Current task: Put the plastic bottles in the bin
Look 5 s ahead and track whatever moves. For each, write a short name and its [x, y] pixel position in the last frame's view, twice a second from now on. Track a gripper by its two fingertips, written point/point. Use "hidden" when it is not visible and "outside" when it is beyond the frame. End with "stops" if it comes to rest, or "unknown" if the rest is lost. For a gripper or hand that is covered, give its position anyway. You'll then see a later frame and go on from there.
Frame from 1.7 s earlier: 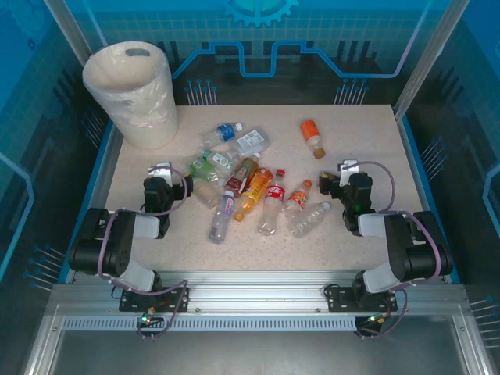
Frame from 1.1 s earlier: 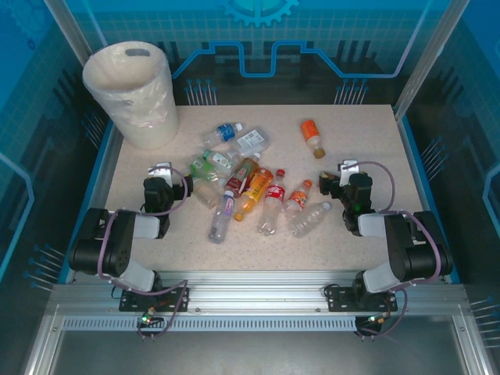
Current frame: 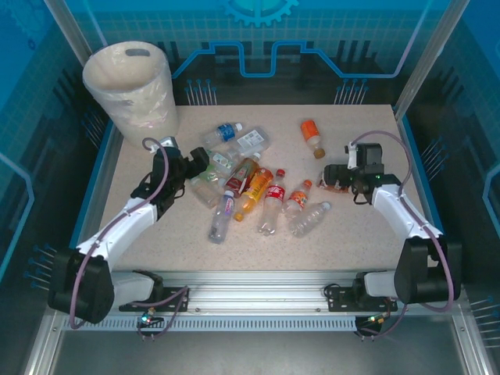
brown-labelled coffee bottle: [337, 185] [337, 185] [337, 185] [330, 181] [312, 173] [293, 165] [280, 158] [266, 145] [203, 87] [174, 73] [156, 71]
left gripper: [205, 153]/[176, 144] [215, 152]/[188, 143] [223, 151]/[196, 141] [235, 150]/[211, 140] [256, 150]/[238, 140] [278, 151]/[264, 140] [290, 151]/[281, 143] [278, 138]/[265, 132] [214, 80]/[196, 78] [185, 65]/[167, 65] [168, 64]/[152, 66]
right gripper: [326, 174]/[357, 167] [332, 192]/[351, 177] [338, 198]/[350, 184] [332, 195]/[341, 185] [310, 189]/[319, 180] [287, 183]/[297, 175] [272, 177]/[282, 170] [276, 173]/[300, 163] [302, 166]/[331, 160] [310, 168]/[340, 163] [313, 173]/[343, 168]

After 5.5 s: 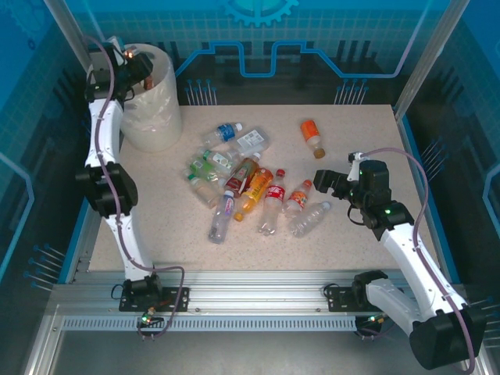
brown-labelled coffee bottle: [139, 70] [154, 75] hidden hidden hidden hidden hidden hidden hidden hidden hidden
clear unlabelled bottle with white cap: [309, 220] [309, 220] [309, 220] [310, 220] [312, 221] [313, 222] [317, 216] [322, 208] [311, 178] [295, 149] [284, 135]
white bin with plastic liner: [138, 97] [148, 103] stops
left gripper: [151, 63]/[136, 66] [165, 67]/[150, 69] [178, 68]/[156, 63] [193, 78]/[168, 71] [216, 96]/[191, 91] [238, 114]/[214, 111] [249, 123]/[226, 119] [256, 131]/[236, 123] [268, 138]/[251, 128] [280, 147]/[267, 135] [286, 154]/[276, 143]
right gripper: [316, 177]/[346, 173] [314, 177]/[344, 173] [312, 179]/[342, 176] [311, 187]/[339, 188] [309, 198]/[335, 203] [308, 208]/[331, 219] [310, 205]/[331, 215] [312, 199]/[332, 207] [301, 171]/[320, 175] [286, 142]/[304, 142] [274, 128]/[292, 128]

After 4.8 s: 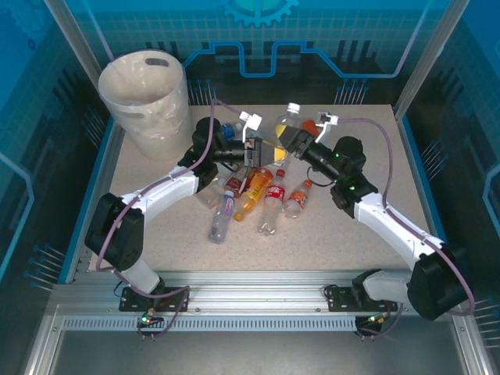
clear unlabelled bottle with white cap: [285, 136] [282, 134] [255, 127] [227, 120] [196, 98] [163, 66] [136, 58] [128, 75] hidden hidden hidden
left gripper: [286, 155]/[276, 142] [285, 152]/[277, 145] [263, 142]/[249, 136] [240, 132]/[221, 127] [211, 108]/[189, 106] [178, 76]/[154, 76] [150, 67]/[126, 68] [144, 83]/[117, 83] [153, 79]/[113, 79] [174, 75]/[135, 71] [198, 88]/[164, 83]
right gripper: [276, 128]/[294, 128] [271, 127]/[290, 127] [275, 138]/[298, 136] [278, 149]/[305, 146] [281, 155]/[310, 150] [283, 156]/[313, 151] [286, 159]/[315, 154] [289, 164]/[319, 159] [294, 166]/[323, 163] [298, 178]/[324, 179] [291, 189]/[316, 192]

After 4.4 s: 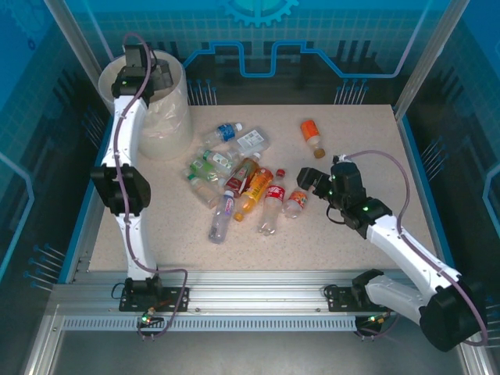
small bottle with orange cap: [297, 199] [297, 199] [297, 199] [297, 199] [299, 197] [299, 186] [289, 164] [280, 153] [273, 148] [271, 146] [268, 146]
left gripper: [170, 72]/[130, 69] [193, 85]/[159, 80] [217, 99]/[188, 92] [229, 107]/[202, 101] [238, 113]/[213, 108] [255, 119]/[231, 114] [271, 125]/[249, 119] [282, 137]/[266, 129] [285, 146]/[272, 137] [285, 146]/[275, 140] [281, 145]/[270, 139]
right gripper: [299, 176]/[326, 177] [292, 187]/[318, 189] [286, 197]/[310, 202] [283, 202]/[306, 207] [286, 202]/[306, 208] [286, 198]/[305, 201] [277, 185]/[299, 179] [268, 175]/[290, 168] [262, 172]/[283, 162] [260, 170]/[282, 160] [259, 174]/[281, 162]

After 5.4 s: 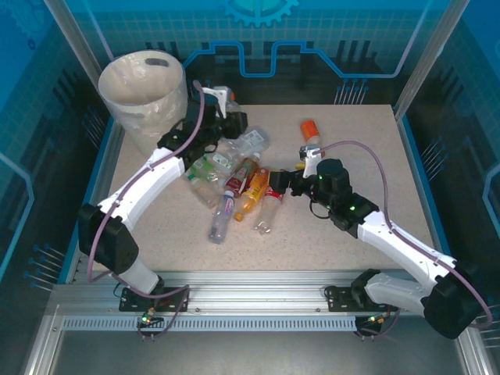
small bottle with orange cap: [232, 116] [175, 80] [162, 71] [158, 71] [162, 77] hidden hidden hidden hidden hidden hidden
left gripper: [246, 120]/[230, 115] [185, 76]/[166, 75] [169, 65]/[154, 71] [160, 58]/[147, 72] [161, 54]/[145, 73] [164, 48]/[144, 69] [195, 73]/[172, 80] [211, 103]/[187, 100] [209, 129]/[184, 123] [212, 133]/[187, 127] [221, 135]/[196, 128]
right gripper: [269, 177]/[297, 166] [281, 173]/[311, 164] [284, 175]/[315, 166] [286, 177]/[317, 168] [288, 178]/[319, 169] [290, 179]/[322, 171] [297, 174]/[327, 170] [301, 160]/[329, 158] [302, 146]/[327, 142] [305, 152]/[326, 146] [307, 154]/[322, 148]

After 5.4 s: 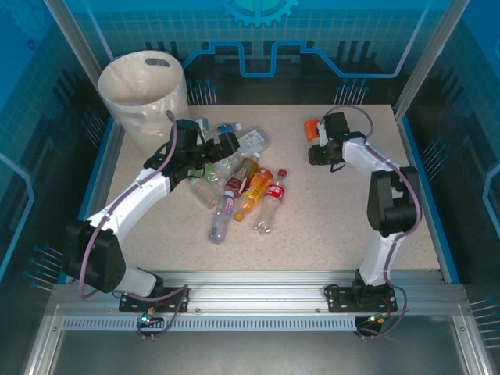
orange-labelled bottle with gold cap: [316, 139] [306, 150] [285, 156] [276, 156] [272, 155] [251, 145] [207, 111] [160, 70] hidden hidden hidden
left gripper: [237, 139]/[212, 131] [265, 139]/[245, 130] [283, 140]/[268, 131] [289, 142]/[276, 134] [286, 141]/[274, 134] [264, 133]/[250, 128] [220, 101]/[201, 97] [171, 63]/[148, 61] [167, 72]/[140, 70] [165, 78]/[134, 77] [170, 71]/[136, 73]
right gripper: [310, 157]/[325, 152] [300, 173]/[316, 166] [278, 182]/[292, 173] [269, 182]/[283, 172] [267, 183]/[284, 171] [277, 178]/[300, 166] [281, 173]/[306, 162] [282, 169]/[309, 159] [285, 171]/[312, 162] [287, 174]/[315, 165] [287, 175]/[314, 166]

